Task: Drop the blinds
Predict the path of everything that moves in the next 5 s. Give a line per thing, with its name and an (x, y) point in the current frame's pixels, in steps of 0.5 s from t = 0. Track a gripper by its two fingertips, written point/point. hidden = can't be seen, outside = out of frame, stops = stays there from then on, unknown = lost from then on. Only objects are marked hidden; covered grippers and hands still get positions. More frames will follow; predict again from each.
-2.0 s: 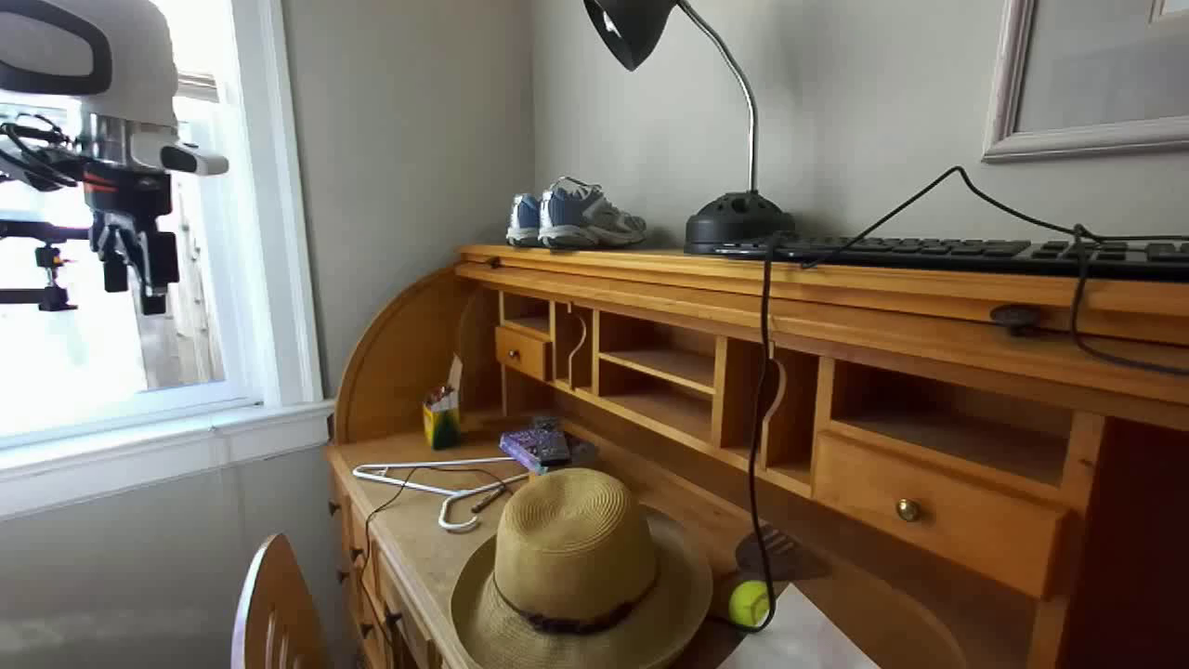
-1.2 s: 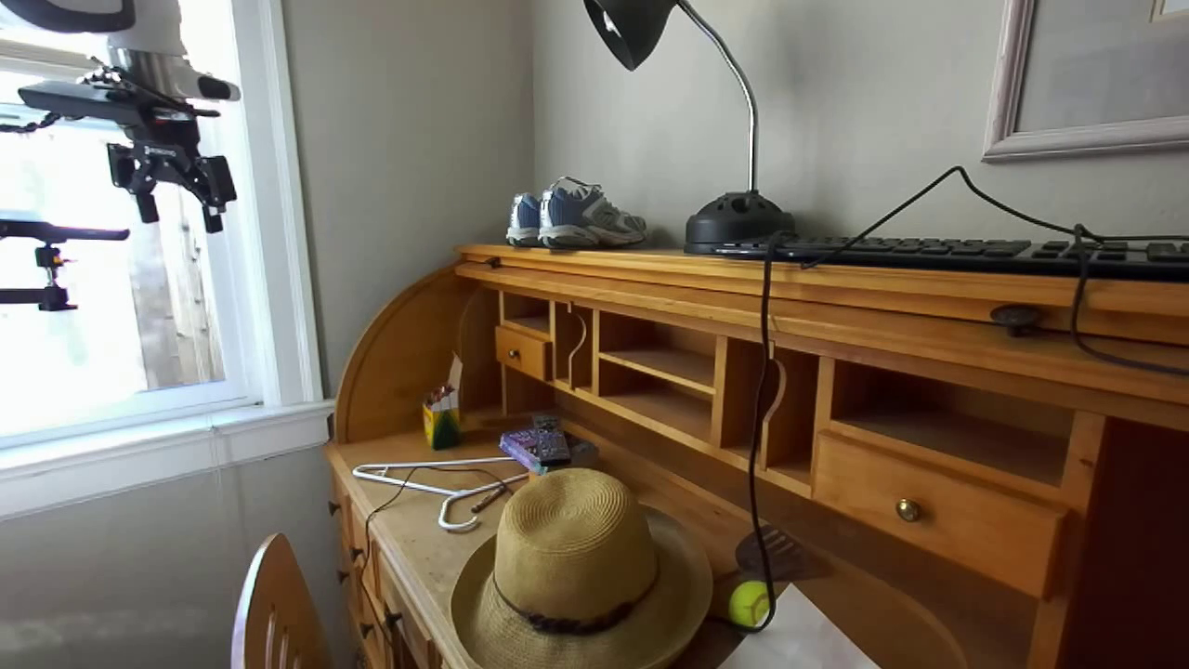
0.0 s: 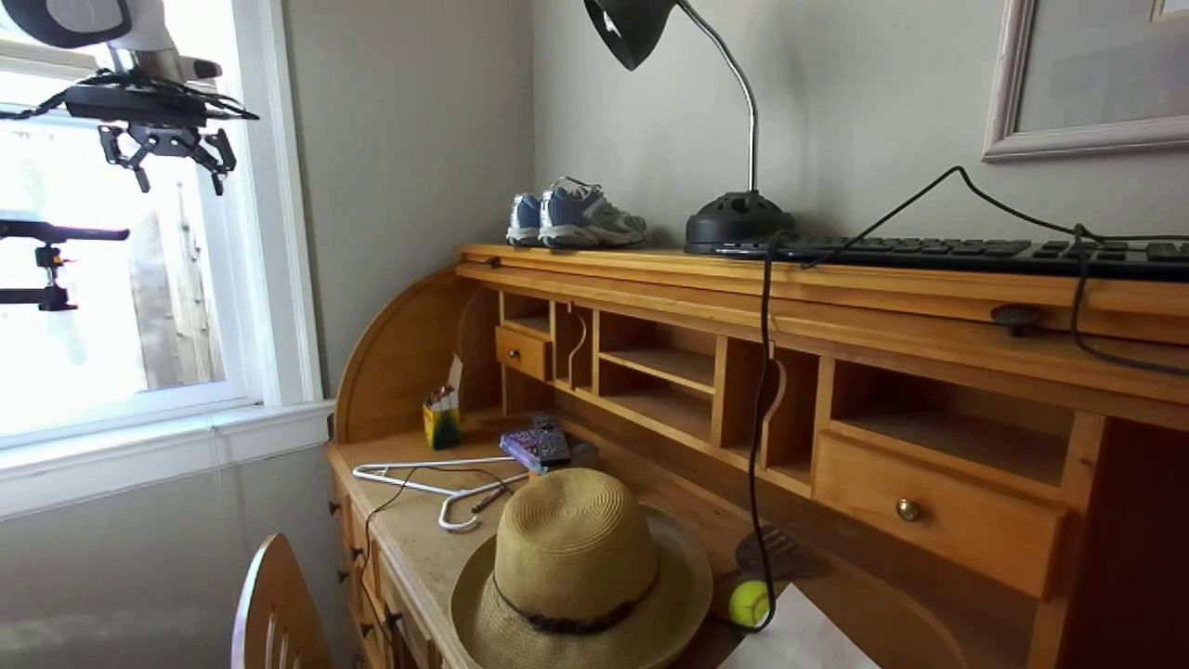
thin white pull cord: (191, 260) (191, 260) (191, 260) (191, 260) (180, 262) (125, 265) (26, 260) (4, 242) stops
gripper: (217, 195)/(150, 193) (211, 190)/(145, 190) (203, 195)/(141, 196) (199, 196)/(163, 197) (182, 197)/(180, 197) (94, 191)/(92, 191) outside outside outside outside outside

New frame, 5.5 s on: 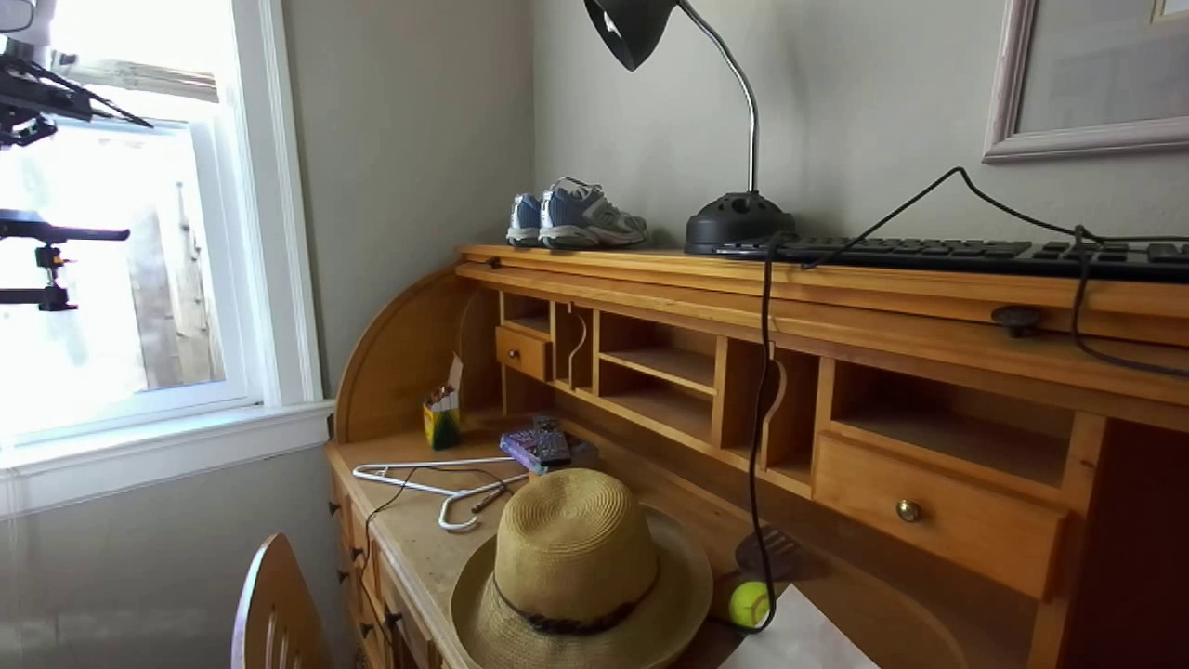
white window blinds: (106, 45) (106, 45) (106, 45) (106, 45) (108, 48) (109, 64) (111, 83) (112, 101) (113, 117) (114, 130) (115, 142)
thin white pull cord: (6, 251) (29, 258) (28, 256) (11, 244) (7, 242) (35, 249) (57, 259) (18, 260) (26, 260) (74, 265) (99, 269)
gripper: outside (23, 192)/(21, 192) outside outside outside outside outside (3, 41)/(1, 41) (7, 6)/(6, 6) outside outside

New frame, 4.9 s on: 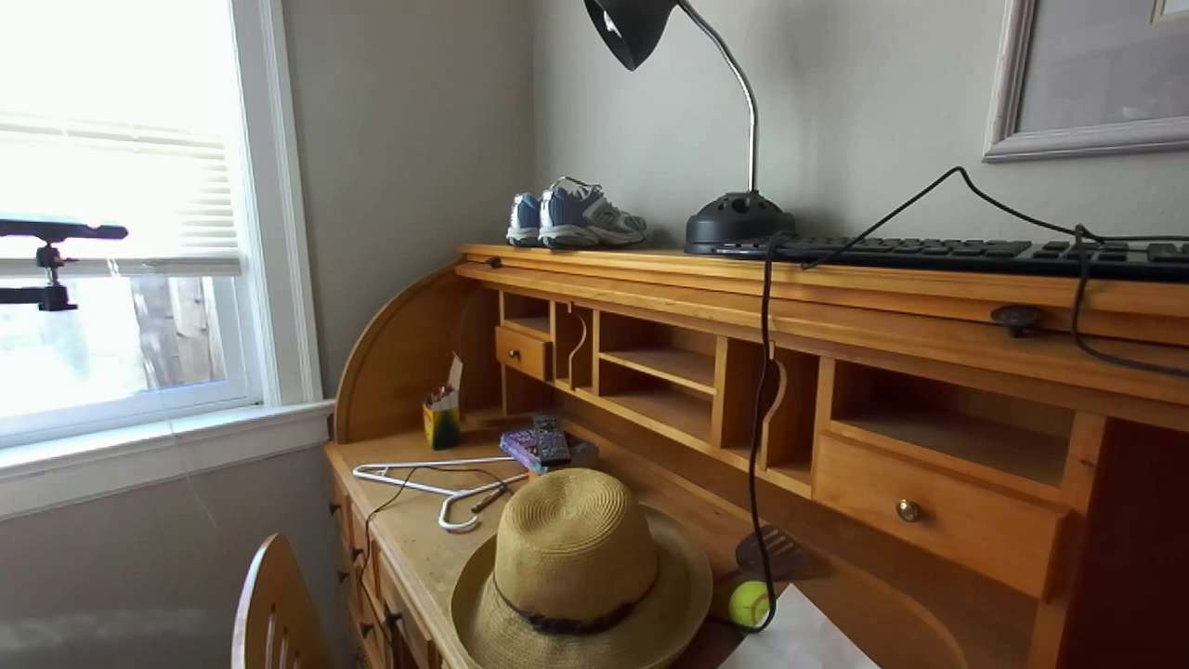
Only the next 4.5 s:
white window blinds: (115, 139) (115, 150) (116, 163) (117, 176) (119, 208) stops
thin white pull cord: (113, 269) (59, 269) (87, 267) (120, 264) (201, 256) (197, 256) (186, 256) stops
gripper: outside outside outside outside outside outside outside outside outside (134, 75)/(114, 94)

